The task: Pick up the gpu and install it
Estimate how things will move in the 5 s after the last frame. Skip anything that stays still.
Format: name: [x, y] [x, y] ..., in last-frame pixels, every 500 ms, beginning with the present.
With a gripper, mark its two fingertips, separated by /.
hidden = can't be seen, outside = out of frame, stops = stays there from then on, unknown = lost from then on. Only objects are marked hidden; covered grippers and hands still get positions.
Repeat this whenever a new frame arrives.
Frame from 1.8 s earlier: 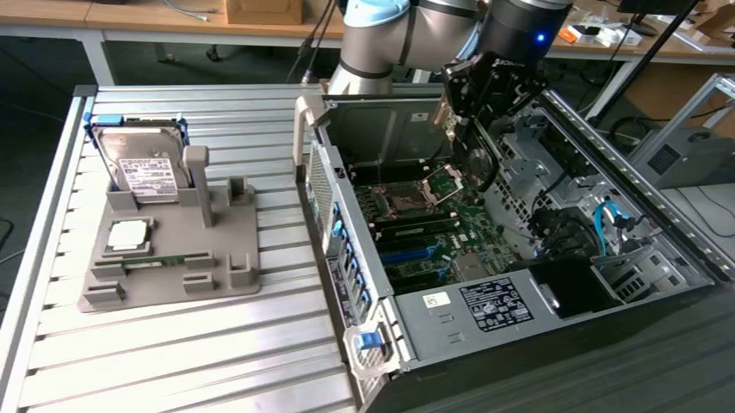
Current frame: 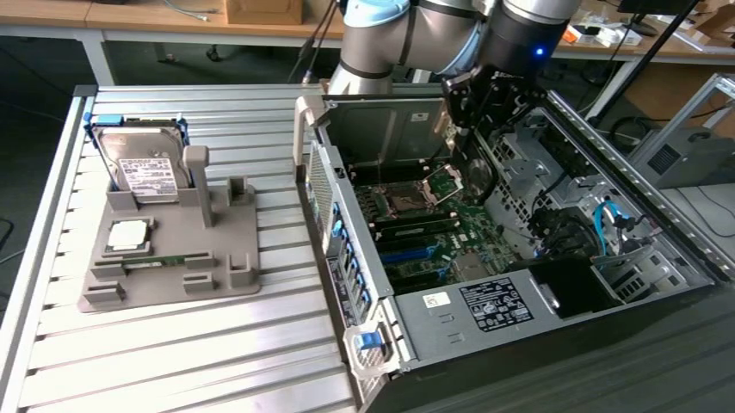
graphics card with black fan: [469, 157] [470, 159] [471, 162] [471, 164] [472, 166] [474, 168] stops
gripper: [475, 146]/[462, 146] [476, 148]/[463, 148] [477, 150]/[464, 150] [478, 152]/[465, 153] [479, 156]/[466, 156] [481, 158]/[468, 158] [481, 159]/[469, 159] stops

